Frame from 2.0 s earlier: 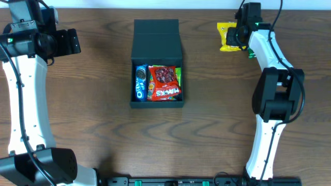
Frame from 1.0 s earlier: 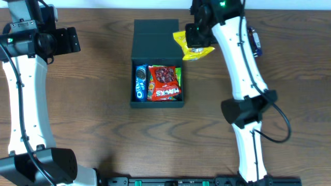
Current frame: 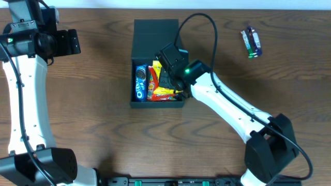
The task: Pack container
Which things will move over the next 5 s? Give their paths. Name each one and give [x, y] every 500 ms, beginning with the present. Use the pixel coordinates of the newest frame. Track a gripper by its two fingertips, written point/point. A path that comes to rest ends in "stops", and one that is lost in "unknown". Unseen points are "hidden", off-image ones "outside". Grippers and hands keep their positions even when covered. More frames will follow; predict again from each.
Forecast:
right gripper: [163, 83]/[164, 78] [163, 87]/[164, 82] [162, 86]/[163, 81] [161, 80]/[161, 74] [160, 80]/[160, 74] [168, 74]/[168, 67] [167, 76]/[167, 69] [168, 70]/[168, 64] [168, 82]/[167, 77] [169, 88]/[168, 84] [166, 75]/[165, 71]

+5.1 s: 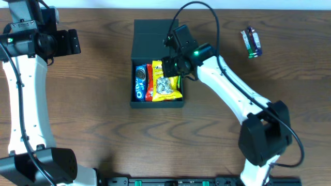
dark blue chocolate bar: [255, 41] [255, 41] [255, 41] [255, 41] [255, 41] [256, 41] [252, 35] [246, 25] [240, 15] [195, 40] [149, 70]
right gripper: [165, 72]/[164, 69] [163, 80]/[162, 76] [212, 50]/[212, 42] [253, 38]/[253, 25] [257, 44]/[258, 32] [254, 45]/[254, 38] [249, 39]/[249, 35] [242, 30]/[242, 25] [236, 20]/[236, 16] [192, 43]/[191, 39] [146, 73]/[146, 68]

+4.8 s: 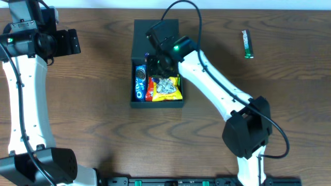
dark blue chocolate bar: [152, 68] [144, 73] [138, 77] stops
green snack bar: [248, 44] [248, 44] [248, 44] [248, 44] [248, 44] [248, 44] [248, 44] [248, 44] [216, 55] [185, 66] [154, 76]
left gripper: [79, 50]/[76, 32] [89, 50]/[88, 41] [97, 51]/[98, 48] [97, 52]/[98, 49] [97, 52]/[98, 50] [98, 51]/[98, 48] stops
right gripper: [150, 71]/[149, 67] [141, 76]/[141, 70] [144, 76]/[145, 67] [197, 54]/[198, 40] [236, 50]/[237, 35] [239, 56]/[239, 41] [242, 49]/[242, 36] [244, 48]/[244, 43] [212, 57]/[213, 53] [181, 67]/[181, 63] [150, 77]/[150, 73]

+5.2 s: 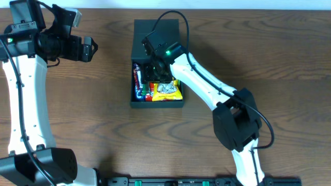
dark green box with hinged lid: [157, 64] [157, 64] [157, 64] [157, 64] [157, 64] [156, 64] [157, 64] [157, 63] [159, 56] [160, 52] [158, 73]
left gripper: [97, 49]/[98, 46] [105, 48]/[105, 46] [115, 51]/[115, 48] [121, 53]/[122, 51] [127, 54]/[128, 52] [129, 56]/[130, 54] [131, 51]/[132, 49] [131, 50]/[132, 48] [134, 37]/[135, 34] [133, 29]/[133, 24] [115, 30]/[115, 27]
right gripper: [146, 79]/[146, 69] [179, 57]/[180, 42] [202, 49]/[203, 39] [193, 55]/[193, 52] [185, 54]/[185, 51] [182, 53]/[182, 51] [182, 53]/[182, 51] [181, 48]/[181, 45] [186, 43]/[186, 38] [190, 38]/[190, 31] [192, 52]/[192, 46]

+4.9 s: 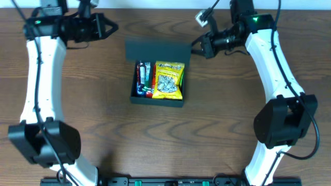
dark green box with hinged lid: [158, 72] [158, 81] stops
left gripper: [117, 28]/[117, 26] [101, 39]/[101, 36] [124, 79]/[125, 76] [125, 86]/[126, 83] [121, 96]/[121, 90] [112, 108]/[111, 97] [103, 120]/[100, 104] [103, 139]/[102, 119] [106, 160]/[107, 136] [105, 164]/[106, 138] [99, 143]/[94, 117]
right gripper: [190, 52]/[191, 45] [199, 52]/[199, 49] [199, 70]/[199, 67] [190, 68]/[190, 65] [196, 66]/[195, 63] [210, 64]/[210, 60] [225, 61]/[224, 57] [226, 99]/[222, 89] [224, 146]/[215, 129] [223, 175]/[212, 152] [223, 175]/[212, 152]

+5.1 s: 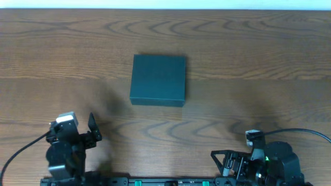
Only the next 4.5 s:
left gripper: [98, 138]/[92, 113] [105, 139]/[98, 116] stops
right gripper: [223, 175]/[212, 152] [223, 175]/[212, 152] [223, 175]/[212, 152] [223, 165]/[214, 140] [222, 151]/[217, 124] [218, 151]/[216, 128] stops

